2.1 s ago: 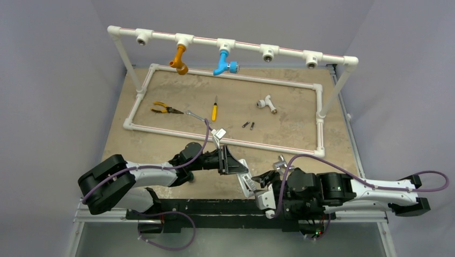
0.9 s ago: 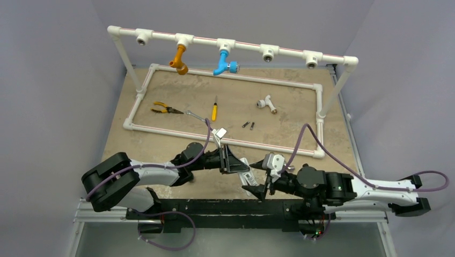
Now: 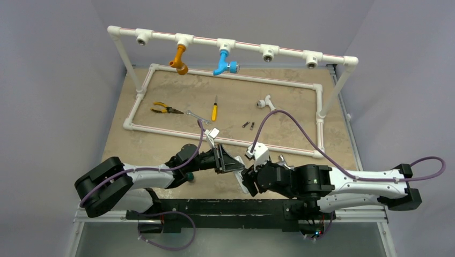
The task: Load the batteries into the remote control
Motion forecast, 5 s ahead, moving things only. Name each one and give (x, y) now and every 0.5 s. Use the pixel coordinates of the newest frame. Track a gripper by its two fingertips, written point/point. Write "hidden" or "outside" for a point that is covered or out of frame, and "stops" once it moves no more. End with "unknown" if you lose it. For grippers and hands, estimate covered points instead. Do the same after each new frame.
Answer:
white remote control: (242, 175) (242, 175) (242, 175) (242, 175) (243, 175) (236, 177) (220, 179) stops
white battery cover: (245, 180) (245, 180) (245, 180) (245, 180) hidden hidden hidden (266, 171) (268, 172) (266, 170) (258, 167)
robot's left gripper: (243, 166)/(244, 166) (243, 166)/(244, 166) (243, 166)/(244, 166) (243, 166)/(244, 166) (243, 166)/(244, 166) (237, 171)/(239, 170) (216, 172)/(218, 172) stops
robot's right gripper: (243, 181)/(254, 171) (244, 181)/(252, 174) (244, 181)/(252, 174) (246, 181)/(251, 176) (248, 180)/(252, 177) (252, 172)/(254, 171) (261, 164)/(263, 163) (262, 166)/(270, 164) (261, 168)/(264, 167) (260, 169)/(261, 168) (253, 167)/(254, 166)

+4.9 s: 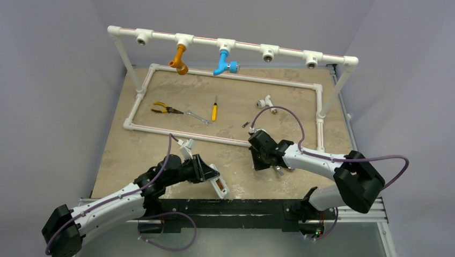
white remote control: (218, 181) (217, 181) (217, 178) (216, 179) (216, 179) (216, 180) (216, 180) (217, 180) (219, 174) (222, 170) (220, 169)
small dark battery: (252, 126) hidden hidden hidden hidden hidden hidden (260, 126) (255, 150) (250, 171) (250, 183)
robot's left gripper: (216, 173)/(219, 173) (216, 173)/(218, 173) (215, 170)/(217, 170) (214, 170)/(216, 170) (214, 171)/(216, 172) (214, 171)/(216, 171) (214, 171)/(215, 171) (214, 171)/(216, 171) (218, 166)/(219, 166) (221, 160)/(221, 163) (220, 161)/(220, 165)
robot's right gripper: (254, 167)/(255, 167) (245, 162)/(247, 162) (241, 140)/(250, 139) (239, 127)/(247, 129) (248, 124)/(255, 126) (251, 125)/(256, 126) (253, 126)/(255, 126) (261, 129)/(262, 129) (254, 154)/(255, 153) (251, 173)/(250, 171) (252, 184)/(252, 183)

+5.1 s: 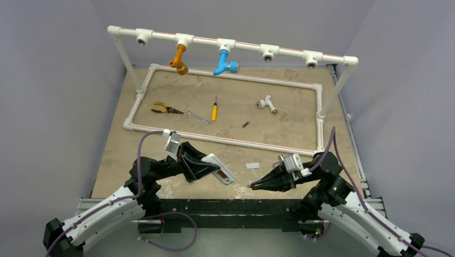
white remote control: (220, 169) (220, 170) (223, 163) (224, 163) (224, 164) (224, 164) (225, 165) (225, 163) (225, 162) (225, 161) (229, 168)
small dark battery: (250, 186) (249, 185) (242, 173) (233, 173) (232, 170) (228, 168) (228, 168) (228, 167) hidden hidden (233, 173)
robot's left gripper: (220, 161)/(220, 165) (220, 162)/(220, 166) (223, 155)/(224, 156) (223, 155)/(224, 156) (223, 155)/(224, 156) (223, 155)/(224, 156) (224, 156)/(225, 157) (225, 155)/(225, 155) (225, 153)/(226, 153) (225, 152)/(225, 152) (228, 159)/(228, 159)
robot's right gripper: (252, 187)/(251, 185) (252, 185)/(251, 184) (242, 179)/(242, 177) (231, 172)/(232, 171) (231, 169)/(232, 168) (227, 170)/(228, 169) (228, 170)/(229, 169) (227, 169)/(229, 167) (225, 168)/(229, 163) (226, 166)/(231, 160) (238, 174)/(239, 162)

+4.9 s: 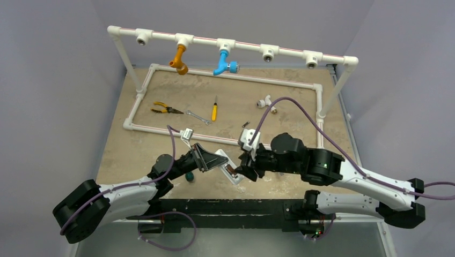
white remote control: (229, 167) (230, 173) (230, 175) (230, 175) (230, 175) (230, 175) (231, 174) (231, 174) (228, 175) (223, 177) (221, 178)
small dark battery: (233, 173) (234, 179) (233, 180) (233, 180) (233, 180) (233, 180) (234, 179) (234, 179) (231, 180) (226, 181) (224, 182)
robot's left gripper: (227, 158)/(227, 158) (229, 165)/(230, 165) (230, 166)/(230, 166) (230, 166)/(230, 166) (230, 166)/(231, 166) (230, 166)/(231, 166) (230, 165)/(231, 165) (230, 165)/(231, 165) (227, 167)/(227, 167) (220, 168)/(221, 168) (219, 170)/(220, 170)
robot's right gripper: (235, 169)/(238, 158) (239, 190)/(236, 181) (234, 191)/(231, 184) (233, 187)/(230, 181) (233, 186)/(230, 181) (232, 185)/(230, 181) (231, 185)/(230, 182) (228, 178)/(227, 176) (233, 163)/(236, 150) (248, 147)/(258, 142) (247, 131)/(256, 132)

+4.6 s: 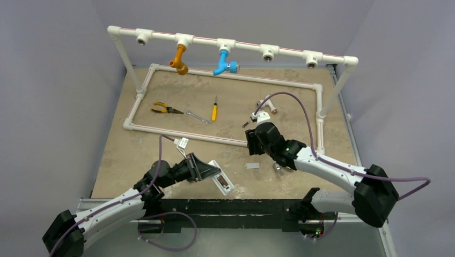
small dark battery: (245, 124) hidden hidden hidden hidden hidden (256, 129) (256, 130) (259, 136) (260, 151) (261, 165)
robot's right gripper: (249, 145)/(259, 141) (245, 127)/(254, 129) (243, 120)/(250, 124) (249, 125)/(251, 126) (251, 126)/(252, 127) (253, 124)/(259, 126) (255, 124)/(258, 125) (256, 127)/(257, 127) (257, 124)/(258, 124) (254, 136)/(255, 135) (260, 159)/(259, 158)

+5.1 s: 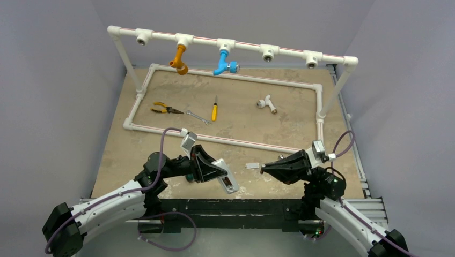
white remote control: (226, 176) (227, 177) (227, 178) (228, 178) (230, 174) (230, 173) (230, 173) (231, 172) (233, 172) stops
small dark battery: (229, 182) (230, 184) (230, 185) (231, 183) (233, 180) (232, 178) (233, 178) (234, 178) (235, 177) stops
small dark battery: (262, 170) (263, 183) (264, 190) (267, 158) (284, 134) (275, 147) (266, 146) (255, 154) (245, 162) (234, 170) (234, 173)
robot's left gripper: (227, 168)/(227, 171) (228, 169)/(228, 172) (229, 170)/(228, 174) (230, 169)/(230, 173) (232, 166)/(232, 168) (231, 164)/(231, 167) (231, 164)/(232, 166) (230, 163)/(232, 164) stops
robot's right gripper: (263, 167)/(263, 165) (263, 183)/(263, 181) (264, 191)/(264, 189) (267, 156)/(267, 154) (288, 127)/(288, 127) (276, 143)/(276, 144) (267, 143)/(267, 144) (238, 157)/(239, 157) (227, 165)/(228, 164) (231, 167)/(231, 166) (233, 168)/(233, 167)

